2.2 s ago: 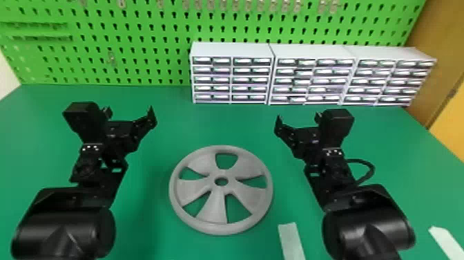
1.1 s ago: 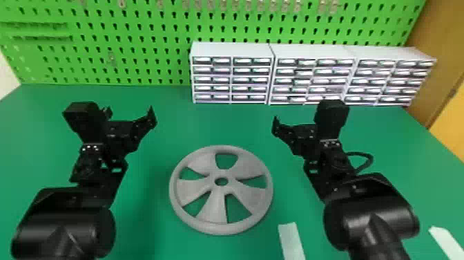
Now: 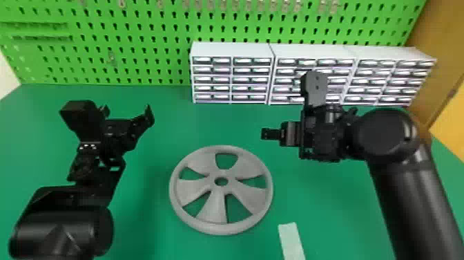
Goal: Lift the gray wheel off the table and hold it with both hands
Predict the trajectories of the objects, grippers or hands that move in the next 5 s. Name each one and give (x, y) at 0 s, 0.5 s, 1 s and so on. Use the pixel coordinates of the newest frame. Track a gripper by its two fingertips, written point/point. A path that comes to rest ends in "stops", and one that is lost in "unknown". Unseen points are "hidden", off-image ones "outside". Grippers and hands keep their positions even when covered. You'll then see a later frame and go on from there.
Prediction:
gray five-spoke wheel: (221, 189) (221, 189) (221, 189) (221, 189) (221, 189) (221, 189) (221, 189) (220, 186) (219, 175) (216, 146) (215, 128)
robot's right gripper: (267, 132)/(303, 135) (247, 148)/(282, 151) (245, 162)/(280, 164) (248, 170)/(279, 171) (248, 177)/(279, 176) (251, 176)/(279, 175) (259, 180)/(269, 180) (263, 179)/(267, 179) (263, 166)/(267, 166) (261, 138)/(265, 138) (262, 120)/(266, 120)

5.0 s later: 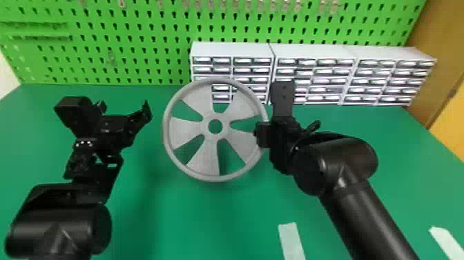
gray five-spoke wheel: (215, 129) (214, 114) (214, 98) (215, 86) (215, 84) (213, 76) (207, 72) (202, 68) (199, 66) stops
robot's left gripper: (109, 100)/(147, 100) (108, 99)/(147, 98) (108, 98)/(147, 98) (110, 98)/(149, 98) (126, 97)/(166, 94) (130, 110)/(169, 104) (130, 109)/(168, 102) (134, 105)/(169, 99) (144, 101)/(163, 97) (150, 98)/(156, 96) (145, 98)/(152, 96)
robot's right gripper: (262, 121)/(266, 121) (262, 104)/(267, 103) (268, 84)/(273, 84) (269, 76)/(274, 75) (270, 75)/(275, 75) (270, 63)/(275, 63) (265, 52)/(271, 52) (261, 56)/(266, 56) (261, 54)/(266, 54) (261, 57)/(267, 56) (260, 61)/(265, 61)

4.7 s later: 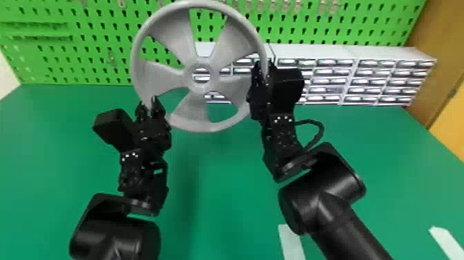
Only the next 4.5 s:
gray five-spoke wheel: (199, 66) (196, 68) (197, 70) (199, 75) stops
robot's left gripper: (148, 98)/(155, 96) (144, 97)/(151, 95) (142, 96)/(148, 95) stops
robot's right gripper: (261, 58)/(266, 58) (259, 65)/(265, 65) (260, 71)/(265, 70) (261, 75)/(267, 75) (262, 76)/(267, 76) stops

